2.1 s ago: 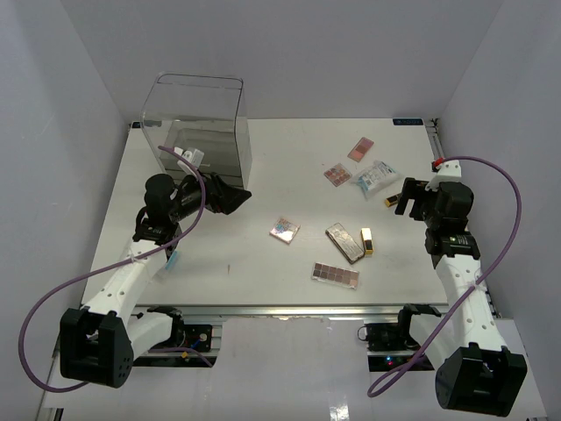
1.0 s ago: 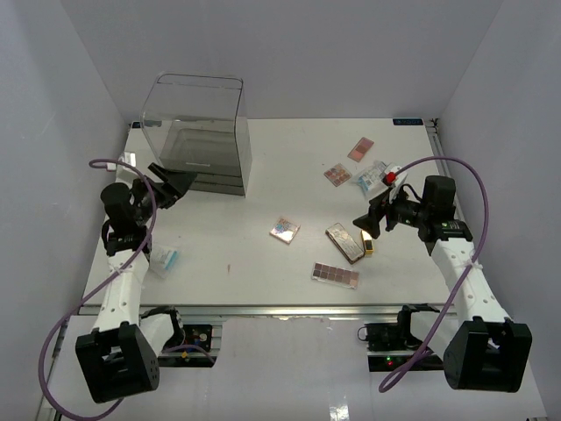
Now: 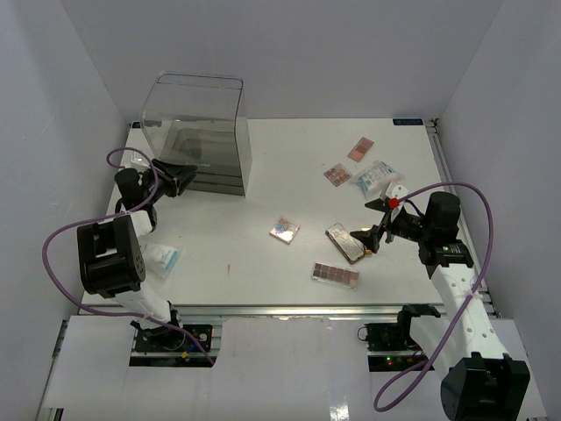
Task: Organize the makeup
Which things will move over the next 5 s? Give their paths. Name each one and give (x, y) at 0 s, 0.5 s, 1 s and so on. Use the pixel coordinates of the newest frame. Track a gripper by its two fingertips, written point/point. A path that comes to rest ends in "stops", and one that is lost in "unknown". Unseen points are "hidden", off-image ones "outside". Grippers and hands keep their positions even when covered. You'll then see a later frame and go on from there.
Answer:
white and blue cotton pad bag: (376, 179) (376, 179) (376, 179) (376, 179) (376, 179) (376, 179) (375, 178) (368, 175) (333, 172) (243, 180) (214, 168)
robot's left gripper: (195, 173)/(196, 166) (197, 165)/(198, 162) (196, 163)/(196, 162) (190, 150)/(190, 150) (190, 149)/(190, 148) (190, 142)/(190, 142) (191, 142)/(191, 142) (190, 141)/(190, 140) (190, 138)/(190, 137) stops
robot's right gripper: (350, 231)/(365, 205) (350, 231)/(365, 204) (349, 233)/(363, 207) (338, 216)/(350, 193) (329, 166)/(352, 153) (363, 184)/(384, 167) (363, 187)/(379, 173) (368, 178)/(369, 177) (326, 175)/(326, 173) (247, 205)/(247, 204) (225, 184)/(224, 183)

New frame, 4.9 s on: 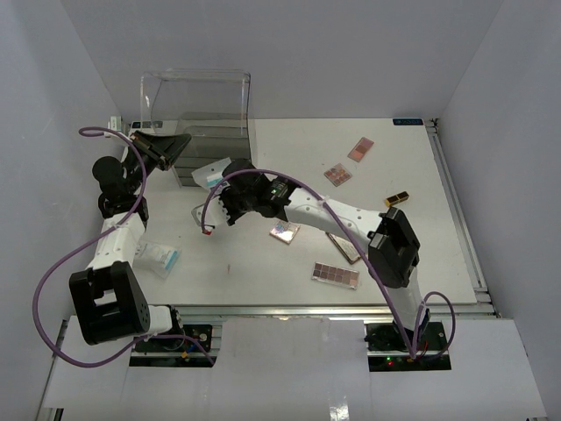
white and blue cotton pad bag: (215, 176) (213, 137) (229, 134) stops
white and blue cotton pad bag: (158, 259) (158, 259) (158, 259) (158, 259) (158, 259) (158, 259) (158, 259) (158, 259) (158, 259) (159, 259) (159, 244)
robot's left gripper: (189, 135)/(189, 135) (188, 133)/(188, 133) (188, 133)/(188, 132) (188, 132)/(188, 132) (188, 132)/(188, 131) (188, 132)/(188, 132) (187, 157)/(187, 146) (172, 195)/(173, 178) (148, 229)/(151, 201) (144, 262)/(152, 235) (150, 255)/(152, 247)
robot's right gripper: (227, 198)/(226, 196) (220, 153)/(220, 152) (231, 144)/(227, 129) (236, 169)/(228, 143) (231, 187)/(223, 161) (229, 157)/(227, 135) (230, 153)/(228, 130) (235, 148)/(233, 126) (241, 144)/(240, 122) (241, 145)/(239, 123) (241, 148)/(240, 127)

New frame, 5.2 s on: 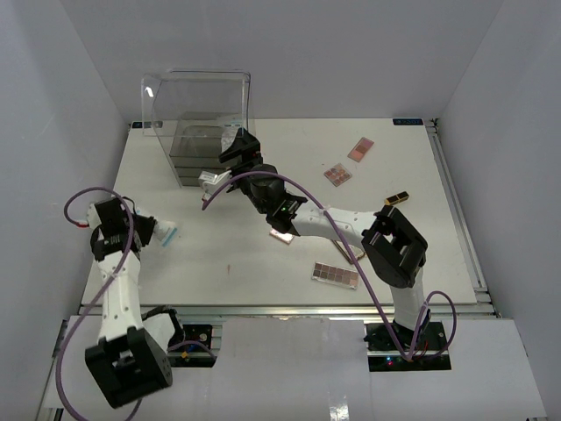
white and blue cotton pad bag: (158, 231) (178, 191) (181, 167) (183, 147) (185, 136) (185, 131) (189, 129) (198, 130) (202, 135) stops
robot's left gripper: (152, 227)/(153, 221) (179, 195)/(181, 192) (180, 173)/(181, 171) (188, 148)/(189, 145) (186, 139)/(186, 135) (187, 131)/(186, 127) (188, 130)/(188, 125) (192, 136)/(192, 122) (190, 137)/(192, 122) (192, 191)/(197, 177) (201, 209)/(205, 196)
robot's right gripper: (242, 150)/(240, 129) (242, 150)/(240, 129) (242, 149)/(240, 128) (241, 148)/(240, 127) (241, 148)/(240, 126) (241, 148)/(240, 126) (241, 148)/(240, 126) (241, 148)/(240, 126) (241, 148)/(240, 126) (244, 158)/(242, 136) (268, 223)/(258, 194)

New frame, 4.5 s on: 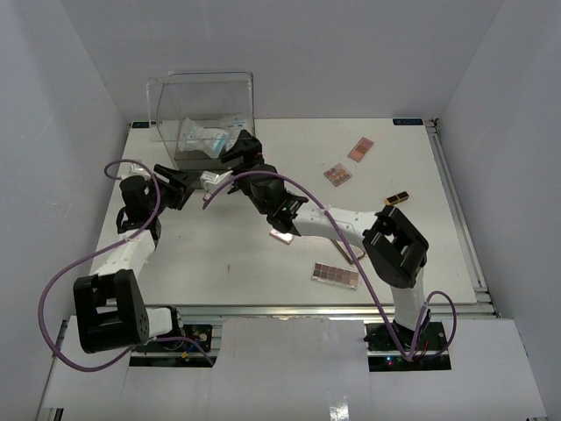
clear acrylic makeup organizer: (205, 128) (207, 129) (208, 130) (210, 132) (211, 136) (212, 140) stops
rose-gold rectangular palette case: (345, 243) (345, 243) (345, 243) (345, 243) (345, 243) (345, 243) (345, 243) (345, 243) (345, 243) (343, 240) (316, 211)
robot's left gripper: (193, 187)/(198, 173) (199, 209)/(204, 195) (208, 193)/(210, 183) (218, 173)/(218, 171) (218, 181)/(218, 180) (217, 204)/(217, 202) (215, 209)/(219, 199) (209, 213)/(219, 205) (188, 188)/(210, 189) (178, 189)/(204, 191) (178, 190)/(204, 192)
robot's right gripper: (243, 154)/(241, 132) (267, 221)/(257, 192) (317, 214)/(323, 187) (329, 220)/(334, 193) (330, 219)/(336, 193) (334, 213)/(344, 188) (336, 211)/(350, 190) (353, 212)/(375, 196) (338, 245)/(353, 227) (337, 249)/(351, 233) (324, 221)/(332, 208)

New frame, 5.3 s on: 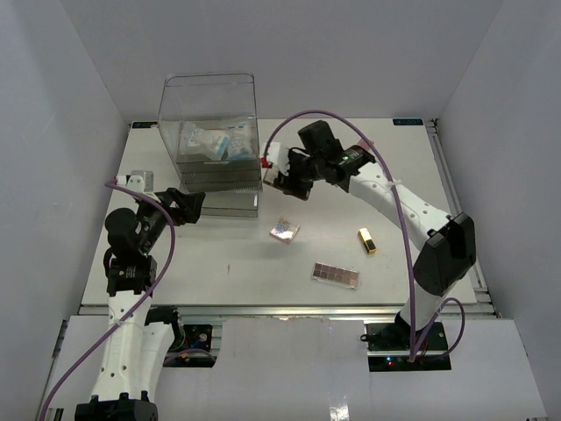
rose-gold rectangular palette case: (286, 182) (231, 188) stops
small colorful square palette: (284, 231) (284, 231) (284, 231) (284, 231) (284, 230) (283, 229) (283, 229) (274, 213) (258, 182) (218, 183) (205, 188)
robot's left gripper: (177, 190)/(202, 192) (168, 190)/(196, 190) (175, 191)/(201, 193) (259, 212)/(279, 224) (287, 222)/(308, 238) (275, 214)/(297, 229) (273, 222)/(292, 233) (283, 221)/(302, 231) (249, 179)/(271, 185) (201, 180)/(224, 182) (185, 181)/(209, 183)
robot's right gripper: (283, 192)/(286, 174) (230, 189)/(229, 171) (236, 198)/(237, 170) (326, 222)/(333, 195) (354, 221)/(366, 202) stops

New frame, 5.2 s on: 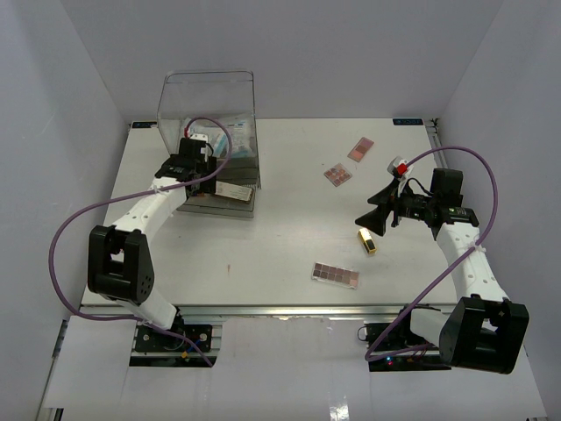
long brown eyeshadow palette: (336, 275) (336, 275) (336, 275) (335, 276) (321, 260) (267, 199) (225, 180) (229, 188) (231, 193) stops
robot's left gripper: (181, 185)/(206, 186) (183, 186)/(211, 187) (199, 198)/(225, 204) (195, 196)/(223, 202) (190, 194)/(219, 201) (181, 193)/(211, 198) (168, 192)/(200, 194) (168, 193)/(200, 195) (168, 193)/(200, 195) (172, 192)/(203, 196) (174, 192)/(205, 196)
robot's right gripper: (355, 219)/(367, 200) (353, 226)/(364, 205) (327, 286)/(331, 260) (330, 288)/(338, 261) (330, 281)/(334, 264) (273, 213)/(273, 193) (221, 185)/(224, 167) (227, 189)/(232, 171) (233, 199)/(238, 171) (315, 174)/(334, 161) (326, 181)/(345, 168)

